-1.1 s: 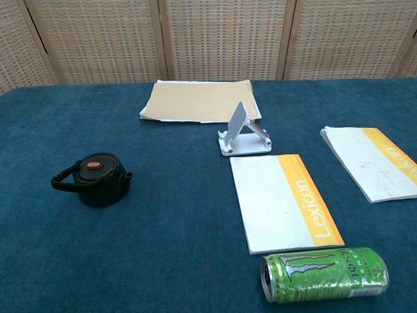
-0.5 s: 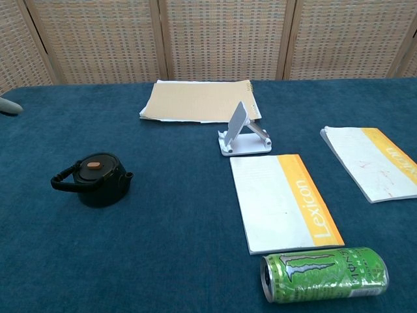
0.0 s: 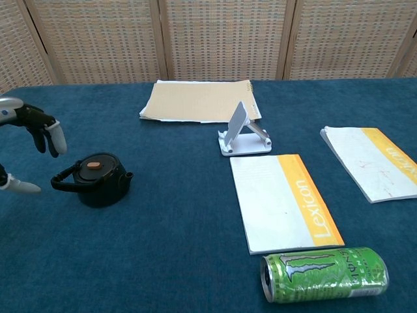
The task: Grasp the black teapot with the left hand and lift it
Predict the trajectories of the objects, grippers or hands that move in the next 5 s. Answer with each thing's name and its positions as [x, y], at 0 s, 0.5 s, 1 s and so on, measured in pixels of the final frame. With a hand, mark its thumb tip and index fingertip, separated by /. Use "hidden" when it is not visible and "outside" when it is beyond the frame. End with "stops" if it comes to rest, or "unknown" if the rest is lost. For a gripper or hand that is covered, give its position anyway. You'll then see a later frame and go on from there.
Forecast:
black teapot: [98, 180] [98, 180] [98, 180] [98, 180] [98, 180] [96, 180] [93, 183] [84, 186] [63, 182] [41, 170] [46, 160]
left robot hand: [40, 190]/[63, 152] [65, 201]/[86, 166] [70, 212]/[90, 177] [70, 220]/[89, 185] [69, 232]/[87, 198] [68, 238]/[86, 205] [68, 234]/[61, 201] [68, 215]/[30, 180] [69, 176]/[16, 147] [67, 139]/[7, 125] [59, 119]/[12, 123]

